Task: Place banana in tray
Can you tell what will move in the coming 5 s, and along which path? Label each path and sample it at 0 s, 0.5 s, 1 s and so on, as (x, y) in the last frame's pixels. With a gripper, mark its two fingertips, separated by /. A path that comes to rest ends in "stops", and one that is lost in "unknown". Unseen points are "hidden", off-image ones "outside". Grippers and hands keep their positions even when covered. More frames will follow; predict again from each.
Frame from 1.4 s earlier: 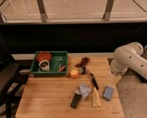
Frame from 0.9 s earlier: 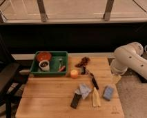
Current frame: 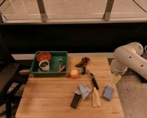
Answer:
pale yellow banana peel: (96, 98) (96, 98) (96, 98) (96, 98) (96, 98) (96, 98) (96, 98) (96, 98) (97, 98) (98, 89) (97, 77)
robot's right gripper: (113, 83)/(110, 70) (113, 83)/(110, 70) (113, 83)/(110, 70) (111, 88)/(102, 75) (108, 91)/(97, 79) (103, 96)/(92, 85) (101, 98)/(91, 87) (100, 102)/(91, 91) (96, 100)/(94, 96) (98, 92)/(97, 91) (97, 73)/(97, 72)

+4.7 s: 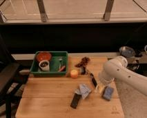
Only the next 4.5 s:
pale yellow banana peel: (99, 85) (96, 71) (95, 69) (87, 66) (77, 62) (68, 58) (64, 57) (62, 57) (61, 57) (60, 58)
robot's right gripper: (99, 86)/(98, 85) (96, 69)/(95, 68) (96, 69)/(95, 68) (89, 65)/(88, 64) (78, 61)/(77, 61) (68, 59)/(68, 58) (64, 58)/(63, 57) (64, 58)/(63, 57) (63, 60)/(57, 55) (65, 62)/(55, 53)

